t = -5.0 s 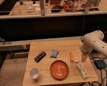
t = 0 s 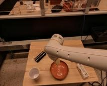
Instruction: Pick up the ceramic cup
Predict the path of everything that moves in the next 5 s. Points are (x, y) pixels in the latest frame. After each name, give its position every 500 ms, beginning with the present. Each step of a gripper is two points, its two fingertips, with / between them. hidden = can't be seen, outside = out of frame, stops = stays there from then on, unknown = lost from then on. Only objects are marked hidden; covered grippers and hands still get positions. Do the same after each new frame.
robot gripper: (58, 65)/(51, 58) (57, 66)/(49, 58) (56, 66)/(48, 59) (55, 66)/(46, 60) (54, 67)/(45, 60) (53, 67)/(43, 61) (52, 67)/(41, 62) (51, 67)/(40, 62) (50, 68)/(38, 63) (50, 68)/(37, 64) (49, 70)/(36, 65)

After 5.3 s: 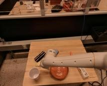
white cup: (34, 74) (34, 73) (34, 73) (34, 72) (34, 72) (34, 71) (34, 70) (34, 70) (34, 69) (34, 68) (33, 67)
robot gripper: (49, 70)/(36, 66) (47, 70)/(36, 66) (46, 70)/(36, 66) (45, 70)/(36, 67) (44, 70)/(37, 67) (43, 70)/(37, 67) (42, 69)/(37, 68) (40, 69)/(37, 68) (39, 69)/(37, 68) (38, 68)/(37, 68) (38, 67)/(37, 67)

